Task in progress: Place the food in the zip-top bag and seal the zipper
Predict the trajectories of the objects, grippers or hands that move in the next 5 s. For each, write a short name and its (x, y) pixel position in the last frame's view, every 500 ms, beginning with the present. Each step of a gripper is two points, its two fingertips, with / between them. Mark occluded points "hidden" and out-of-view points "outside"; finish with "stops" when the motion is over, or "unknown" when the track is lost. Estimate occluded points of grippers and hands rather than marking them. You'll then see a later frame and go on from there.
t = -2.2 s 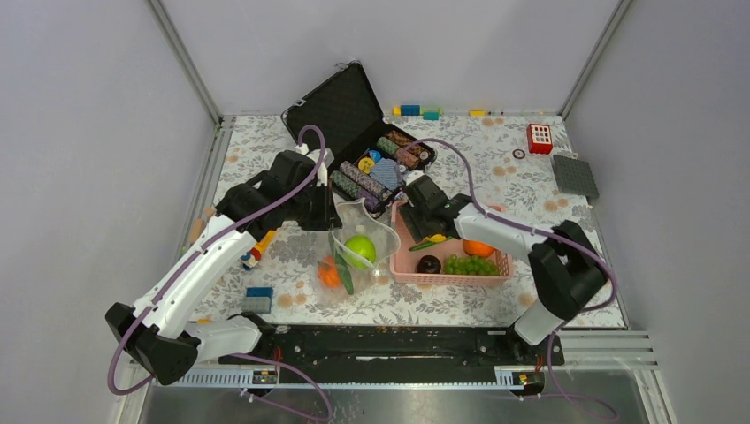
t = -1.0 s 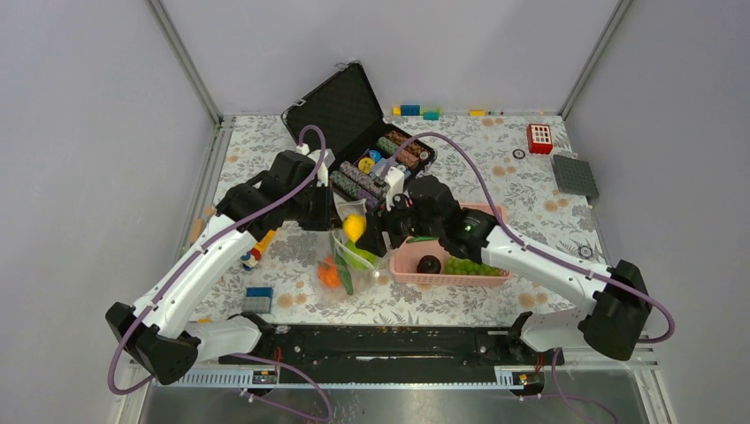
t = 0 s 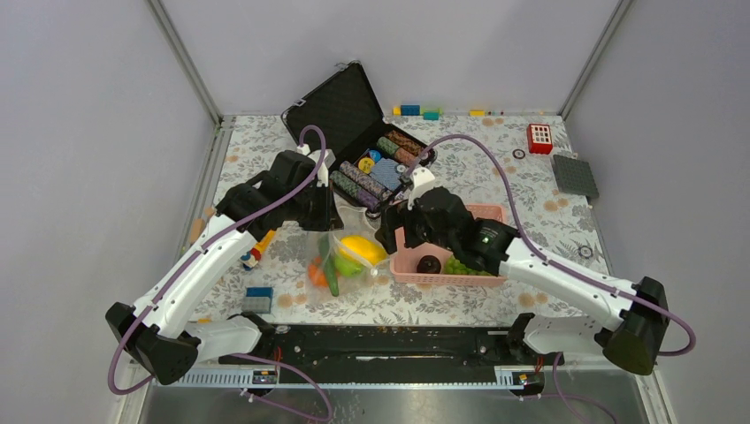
yellow mango: (362, 249) (358, 252) (355, 256) (354, 263) (354, 268) (348, 266) (343, 264) stops
green apple: (348, 261) (345, 262) (343, 261) (347, 254) (355, 246) (351, 242) (346, 237) stops
dark green cucumber: (328, 267) (324, 266) (322, 264) (324, 262) (349, 225) (341, 227) (333, 228) stops
small red-orange fruit: (320, 273) (315, 272) (312, 272) hidden hidden hidden (349, 253) stops
robot's left gripper: (342, 225)/(342, 225) (342, 226)/(343, 226) (342, 227)/(343, 227) (341, 228)/(342, 228) (334, 224)/(335, 224) (315, 220)/(316, 220) (319, 225)/(320, 225) (322, 225)/(323, 225) (327, 227)/(328, 227) stops
robot's right gripper: (376, 235)/(405, 221) (374, 235)/(398, 226) (374, 240)/(379, 238) (375, 242)/(375, 242) (369, 234)/(369, 234) (368, 225)/(368, 225) (367, 239)/(386, 226) (420, 233)/(453, 227) (439, 250)/(473, 253) (447, 257)/(481, 265) (426, 244)/(457, 248)

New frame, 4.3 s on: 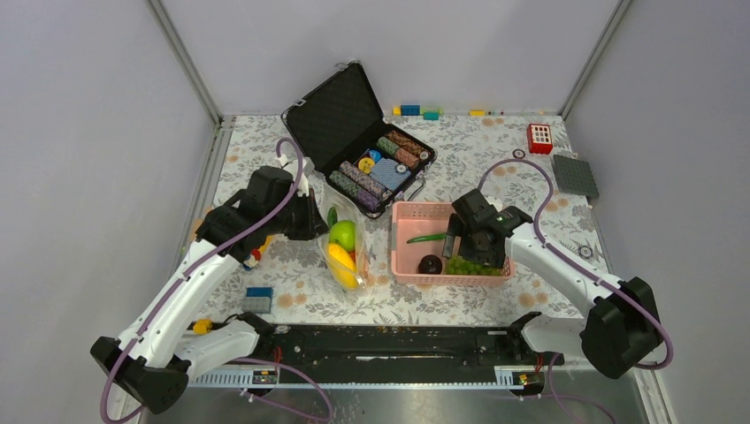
dark purple plum: (429, 265) (429, 264) (430, 264) (430, 264) (402, 244) (372, 224) (356, 229) (359, 246) stops
robot's right gripper: (449, 256)/(483, 264) (434, 250)/(466, 255) (416, 260)/(447, 259) (419, 267)/(441, 265) (423, 251)/(445, 249) (381, 221)/(398, 210) (339, 224)/(359, 209) (345, 222)/(373, 203) (428, 202)/(463, 205) (469, 225)/(501, 239) (471, 230)/(500, 248)

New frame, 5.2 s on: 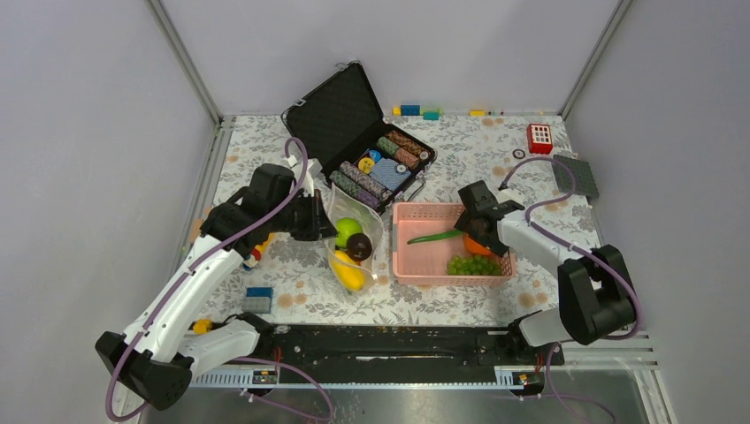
large orange: (478, 241) (449, 232) (421, 223) (387, 215) (358, 228) (367, 266) (366, 269) (361, 270) stops
robot's right gripper: (468, 229)/(496, 247) (467, 233)/(490, 248) (455, 214)/(480, 226) (377, 222)/(393, 210) (345, 231)/(362, 216) (344, 234)/(366, 217) (377, 186)/(400, 157) (436, 224)/(435, 188) (432, 243)/(427, 217) (433, 246)/(429, 223) (432, 246)/(428, 229)

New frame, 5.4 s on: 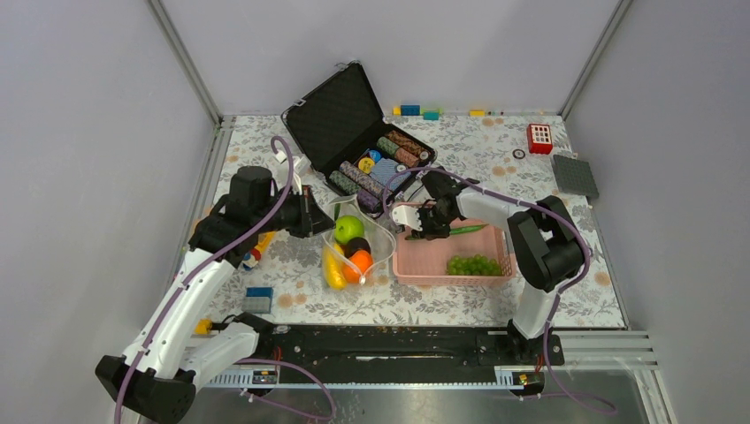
dark green cucumber: (335, 227) (335, 227) hidden hidden hidden hidden hidden hidden hidden (318, 265) (318, 265)
long green chili pepper: (445, 232) (446, 231) (443, 220) (419, 209) (373, 221) (342, 224) (336, 224) (352, 247) (370, 271) stops
robot's right gripper: (429, 239)/(428, 234) (431, 242)/(430, 237) (431, 230)/(430, 224) (403, 186)/(403, 179) (359, 218)/(357, 211) (329, 222)/(325, 215) (332, 231)/(327, 226) (336, 238)/(331, 233) (357, 260)/(328, 231) (331, 221)/(324, 194) (357, 153)/(387, 133)

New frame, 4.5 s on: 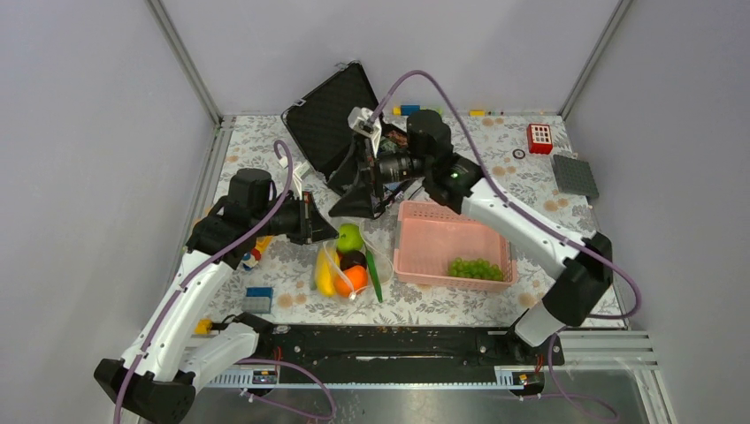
clear zip-top bag: (349, 253) (348, 252) (342, 251) (341, 251) (334, 255) (335, 248) (337, 244) (337, 246) (338, 249) (345, 249) (349, 249)
yellow mango: (327, 272) (326, 271) (321, 270) (321, 269) (313, 268) (313, 259) (316, 255) (319, 259) (322, 263) stops
dark green cucumber: (318, 265) (318, 265) (314, 265) (314, 265) (324, 248) (330, 222) (332, 211) hidden (316, 259) stops
dark purple plum: (353, 262) (352, 260) (346, 257) (346, 257) (340, 270) (340, 259) (342, 251) (343, 253) (345, 256) stops
large orange: (352, 280) (350, 278) (348, 273) (348, 273) (339, 282) (338, 274) (342, 266) (345, 267) (347, 270) (351, 270) (354, 269)
long green chili pepper: (374, 273) (373, 271) (371, 264) (370, 264) (372, 278) (365, 253) (357, 229) (347, 226) (341, 231) (339, 237) (338, 239)
robot's right gripper: (328, 213)/(327, 185) (362, 155)/(393, 135) (392, 266)/(414, 235) (384, 294)/(391, 258) (369, 281)/(369, 277) (359, 261)/(360, 256) (364, 220)/(367, 216) (342, 223)/(344, 219) (336, 223)/(339, 219) (347, 259)/(368, 221) (415, 219)/(449, 207)

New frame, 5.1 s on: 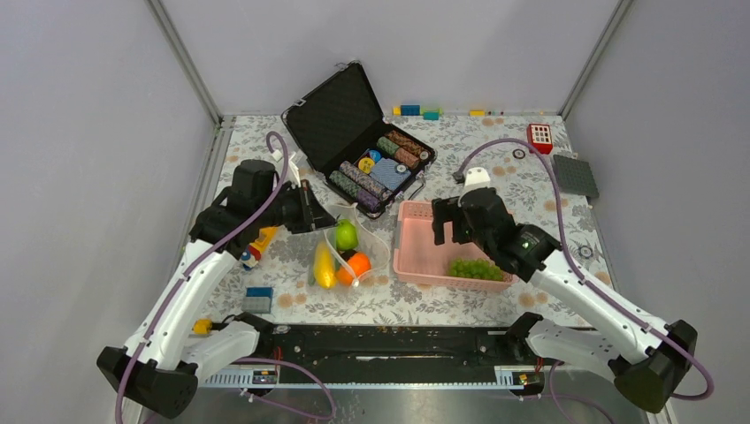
bunch of green grapes: (476, 269) (476, 269) (474, 266) (470, 259) (470, 258) (468, 257) (461, 252) (450, 248) (419, 254) (388, 260) (370, 264)
pink plastic basket: (455, 246) (455, 246) (453, 245) (450, 243) (450, 240) (448, 240) (445, 240) stops
robot's right gripper: (434, 224)/(468, 217) (453, 239)/(484, 253) (459, 250)/(484, 273) (454, 239)/(478, 262) (456, 236)/(480, 258) (464, 244)/(476, 255) (462, 245)/(466, 248) (462, 238)/(466, 240) (448, 213)/(451, 213) (388, 236)/(389, 234) (365, 258)/(366, 256)

